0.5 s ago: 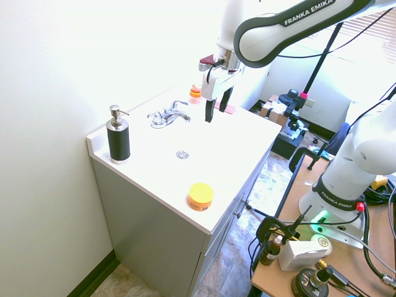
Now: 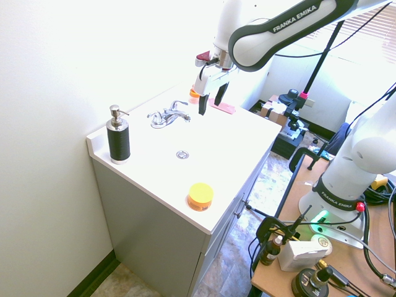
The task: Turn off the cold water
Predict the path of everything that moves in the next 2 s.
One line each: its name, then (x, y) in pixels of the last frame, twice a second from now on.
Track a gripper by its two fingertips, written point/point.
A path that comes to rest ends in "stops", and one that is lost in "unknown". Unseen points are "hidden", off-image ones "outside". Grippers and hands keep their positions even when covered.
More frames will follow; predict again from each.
robot gripper: (202, 114)/(217, 105) (187, 101)/(203, 92) (182, 105)/(197, 95) (184, 104)/(200, 94) (183, 98)/(199, 89)

